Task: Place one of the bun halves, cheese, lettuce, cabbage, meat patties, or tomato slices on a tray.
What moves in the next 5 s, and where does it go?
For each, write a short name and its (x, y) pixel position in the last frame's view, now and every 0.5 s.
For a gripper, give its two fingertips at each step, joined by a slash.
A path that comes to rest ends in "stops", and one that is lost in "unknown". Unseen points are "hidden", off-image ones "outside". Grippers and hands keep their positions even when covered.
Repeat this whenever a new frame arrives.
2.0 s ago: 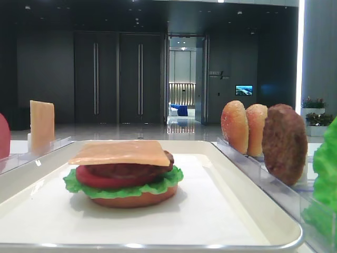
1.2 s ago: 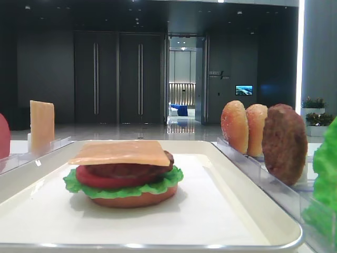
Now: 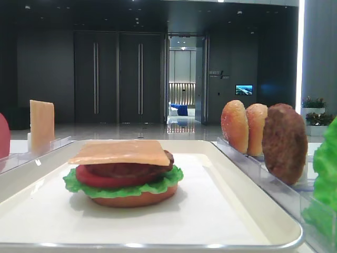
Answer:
sesame top bun half: (235, 127) (235, 127) (235, 127) (235, 127) (235, 127) (235, 127) (235, 127) (235, 125) (216, 87) (212, 68) (194, 69)
robot's right gripper: outside outside (277, 61)/(313, 64) (206, 71)/(241, 76) (207, 94)/(237, 98) (211, 111)/(242, 114) (209, 121)/(234, 123) (220, 123)/(232, 124) (197, 82)/(210, 84) (188, 55)/(204, 60) (148, 68)/(171, 74)

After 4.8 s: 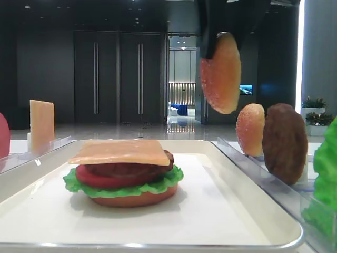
sesame top bun half: (221, 73) (165, 65) (109, 56) (76, 41) (86, 69) (100, 106) (105, 100) (103, 104) (105, 111) (106, 118) (108, 122)
robot's right gripper: (183, 62)/(202, 66) (98, 55)/(121, 65) (4, 8)/(26, 28) (55, 12)/(71, 33) (49, 53)/(66, 73) (86, 83)/(100, 99) (76, 74)/(90, 93) (78, 80)/(93, 97) (76, 89)/(91, 106) (81, 99)/(97, 115) (83, 103)/(105, 123)

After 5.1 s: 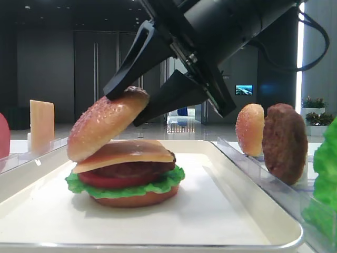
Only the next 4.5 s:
sesame top bun half: (107, 123) (119, 134) (121, 137) stops
robot's right gripper: (84, 105)/(107, 125) (117, 99)/(139, 120) (127, 18)/(149, 45) (178, 43)/(203, 60) (241, 70)/(267, 74) (320, 72)/outside outside stops

